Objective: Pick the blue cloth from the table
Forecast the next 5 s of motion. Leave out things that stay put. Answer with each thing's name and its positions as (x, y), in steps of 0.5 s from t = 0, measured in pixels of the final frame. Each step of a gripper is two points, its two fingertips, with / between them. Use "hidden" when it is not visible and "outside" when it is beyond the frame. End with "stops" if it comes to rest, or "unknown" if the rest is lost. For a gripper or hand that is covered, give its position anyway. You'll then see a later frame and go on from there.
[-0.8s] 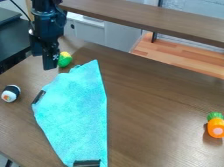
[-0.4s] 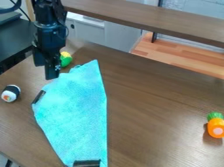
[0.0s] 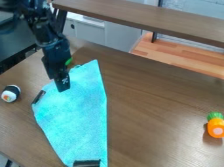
blue cloth: (75, 113) (75, 113) (78, 113) (90, 110) (119, 106) (142, 104) (142, 106) (126, 107) (101, 106) (78, 108) (73, 109)
black robot gripper: (64, 90)/(53, 77) (71, 103)/(62, 90) (80, 110)/(71, 96) (93, 108)/(83, 94) (121, 103)/(111, 90) (143, 101)/(131, 89) (142, 103)/(131, 91) (126, 104)/(116, 92) (100, 104)/(91, 92) (78, 106)/(71, 93) (76, 106)/(67, 93)

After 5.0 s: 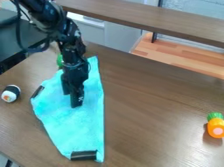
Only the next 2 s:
blue cloth: (73, 109) (102, 108) (131, 107) (151, 106) (149, 112)
black robot gripper: (76, 106)/(67, 93) (104, 105)/(93, 93) (132, 103)/(119, 92) (152, 103)/(137, 92) (147, 108)/(134, 96)

